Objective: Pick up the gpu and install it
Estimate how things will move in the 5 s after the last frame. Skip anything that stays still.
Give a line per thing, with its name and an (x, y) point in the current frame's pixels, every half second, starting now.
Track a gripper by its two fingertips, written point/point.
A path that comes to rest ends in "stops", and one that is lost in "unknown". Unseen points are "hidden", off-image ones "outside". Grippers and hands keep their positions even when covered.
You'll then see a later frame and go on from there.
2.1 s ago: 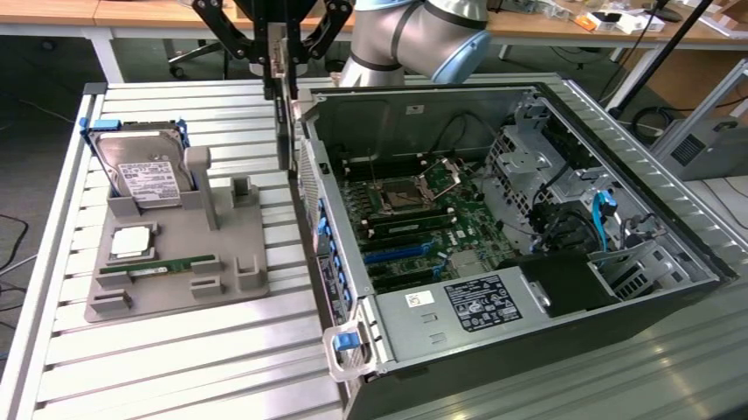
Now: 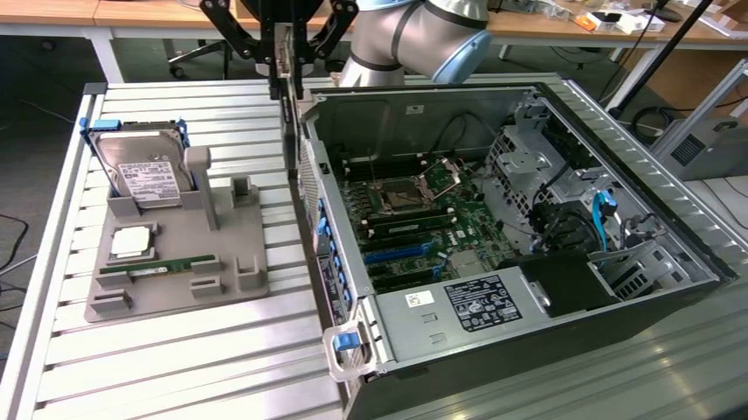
graphics card: (289, 105) (290, 105) (291, 106) (292, 106) (294, 106) (296, 106) (297, 106) (299, 106) stops

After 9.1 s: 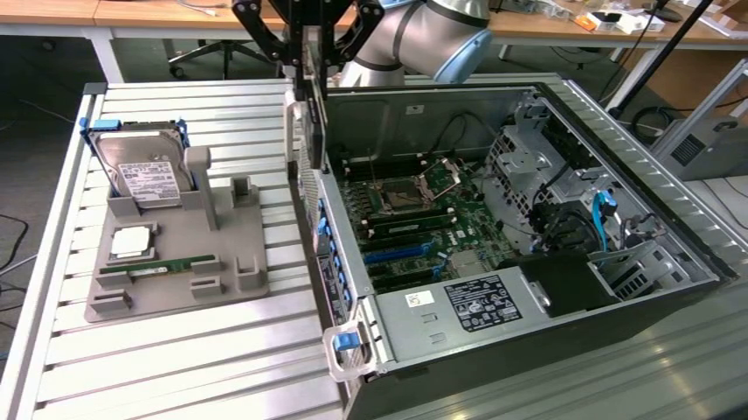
graphics card: (314, 107) (316, 108) (319, 109) (321, 109) (323, 110) (325, 111) (328, 111) (331, 111) (334, 112) stops
gripper: (318, 93)/(301, 93) (320, 94)/(303, 94) (322, 95)/(305, 95) (323, 95)/(307, 96) (325, 96)/(309, 96) (328, 96)/(312, 96) (331, 96)/(315, 96) (333, 96)/(317, 97) (335, 96)/(319, 97) stops

